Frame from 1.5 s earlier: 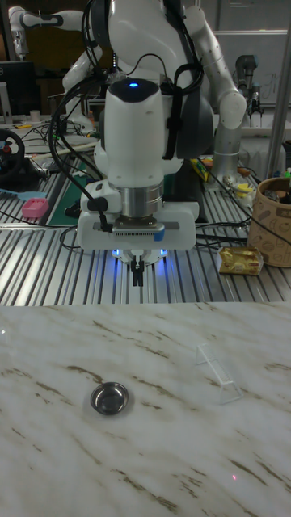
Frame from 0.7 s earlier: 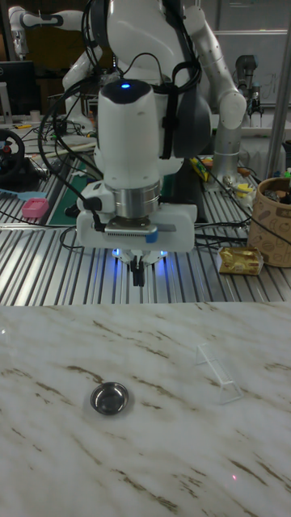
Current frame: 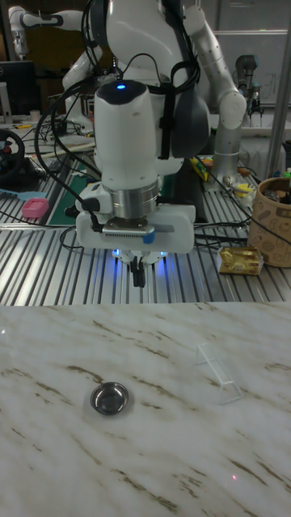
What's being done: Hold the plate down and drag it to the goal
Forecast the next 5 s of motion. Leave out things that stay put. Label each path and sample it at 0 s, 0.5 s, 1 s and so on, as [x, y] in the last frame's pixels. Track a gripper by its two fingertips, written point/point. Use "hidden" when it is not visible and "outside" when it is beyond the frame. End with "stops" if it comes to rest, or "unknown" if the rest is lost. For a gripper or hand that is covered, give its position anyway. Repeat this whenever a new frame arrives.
robot gripper with black fingers: [136, 286]/[142, 287] [136, 288]/[142, 288] [136, 290]/[141, 290] [135, 291]/[141, 292] [133, 300]/[138, 300] [130, 308]/[136, 309] [128, 317]/[133, 317] [126, 318]/[132, 319] [125, 320]/[130, 321] [123, 322]/[129, 323] [109, 337]/[114, 338]

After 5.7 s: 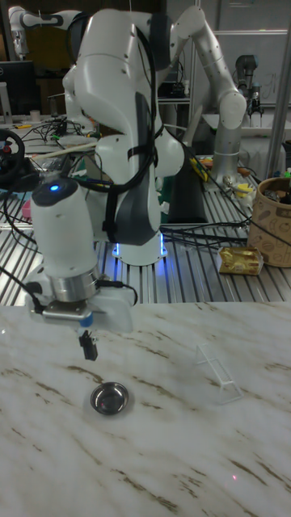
small round metal plate: [110, 398] [110, 398] [110, 398] [110, 398] [110, 398] [110, 398] [110, 398] [111, 398] [113, 398] [114, 398] [122, 398]
robot gripper with black fingers: [88, 359]/[94, 360] [80, 371]/[85, 372] [79, 380]/[84, 381] [78, 389]/[83, 390] [78, 393]/[83, 395] [79, 395]/[84, 396] [79, 396]/[84, 397] [81, 398]/[86, 400] [83, 401]/[88, 402] [85, 404]/[90, 405] [94, 403]/[99, 404]

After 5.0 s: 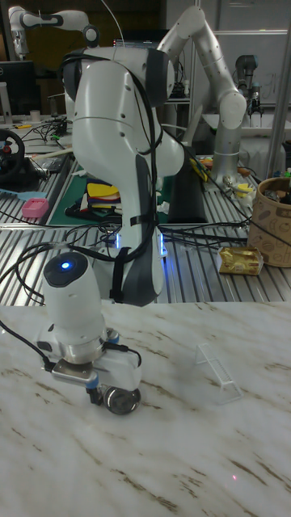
small round metal plate: [122, 398] [126, 399] [132, 399] [138, 399] [143, 400] [143, 400] [143, 400] [145, 400] [149, 399] [153, 399] [158, 398]
robot gripper with black fingers: [94, 403]/[99, 404] [98, 403]/[103, 404] [103, 402]/[108, 404] [109, 401]/[114, 403] [114, 400]/[119, 402] [114, 401]/[120, 402] [114, 402]/[120, 403] [117, 404]/[123, 405] [122, 406]/[128, 407] [127, 409]/[132, 410] [136, 408]/[141, 409]

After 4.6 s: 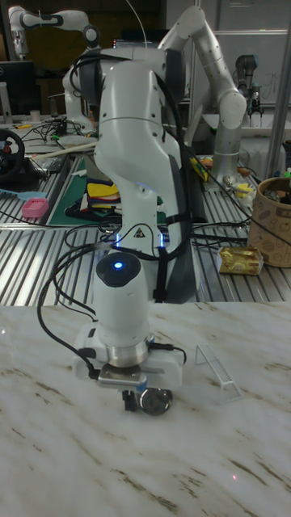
small round metal plate: [154, 399] [159, 398] [161, 398] [163, 399] [163, 399] [165, 398] [171, 396] [176, 394] [182, 392] stops
robot gripper with black fingers: [128, 410]/[133, 411] [138, 407]/[143, 408] [139, 410]/[145, 411] [139, 414]/[144, 415] [139, 415]/[144, 416] [140, 414]/[146, 415] [146, 409]/[151, 410] [150, 405]/[155, 406] [157, 398]/[162, 399] [157, 398]/[162, 399] [153, 402]/[158, 403]

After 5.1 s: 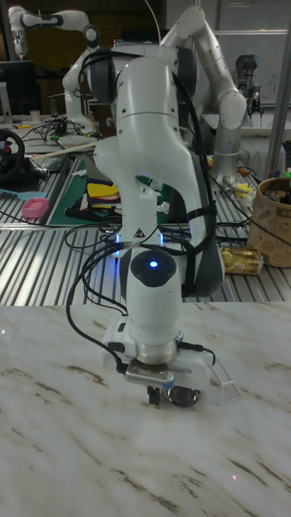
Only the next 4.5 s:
small round metal plate: [182, 392] [190, 390] [197, 389] [203, 387] [208, 386] [214, 384] stops
robot gripper with black fingers: [151, 403]/[157, 404] [160, 400]/[165, 401] [168, 396]/[173, 398] [175, 393]/[180, 394] [181, 390]/[186, 391] [187, 386]/[192, 388] [185, 381]/[190, 383] [182, 376]/[187, 377] [178, 369]/[183, 370] [171, 360]/[177, 361]

